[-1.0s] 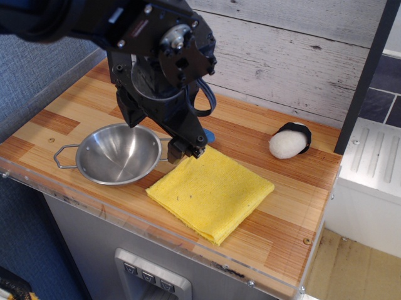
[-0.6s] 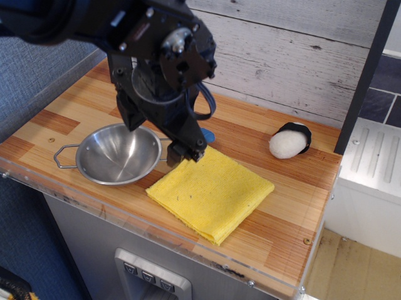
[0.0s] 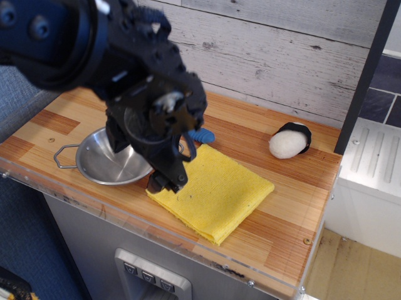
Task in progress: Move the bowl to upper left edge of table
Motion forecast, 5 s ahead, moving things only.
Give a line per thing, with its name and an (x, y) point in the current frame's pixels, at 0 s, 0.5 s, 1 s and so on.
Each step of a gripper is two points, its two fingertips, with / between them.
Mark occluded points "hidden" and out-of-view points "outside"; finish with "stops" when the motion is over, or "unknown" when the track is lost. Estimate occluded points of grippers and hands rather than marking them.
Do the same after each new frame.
steel two-handled bowl: (118, 154) (118, 154) (118, 154) (110, 151) (102, 148) (103, 135) (97, 80) (97, 76) (89, 86) (88, 93) (89, 94)
black robot gripper: (116, 152)/(151, 191) (103, 162)/(137, 200) (95, 164)/(128, 201) (105, 169)/(125, 192) (115, 174)/(122, 182) (116, 160)/(123, 169) (112, 106)/(118, 117) (110, 97)/(116, 107) (100, 104)/(105, 113) (98, 109)/(104, 118) (91, 103)/(111, 127)

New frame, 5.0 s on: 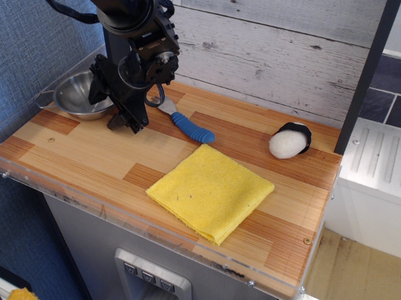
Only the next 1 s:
black robot gripper: (91, 103)/(111, 127) (91, 82)/(118, 113) (91, 62)/(125, 89)

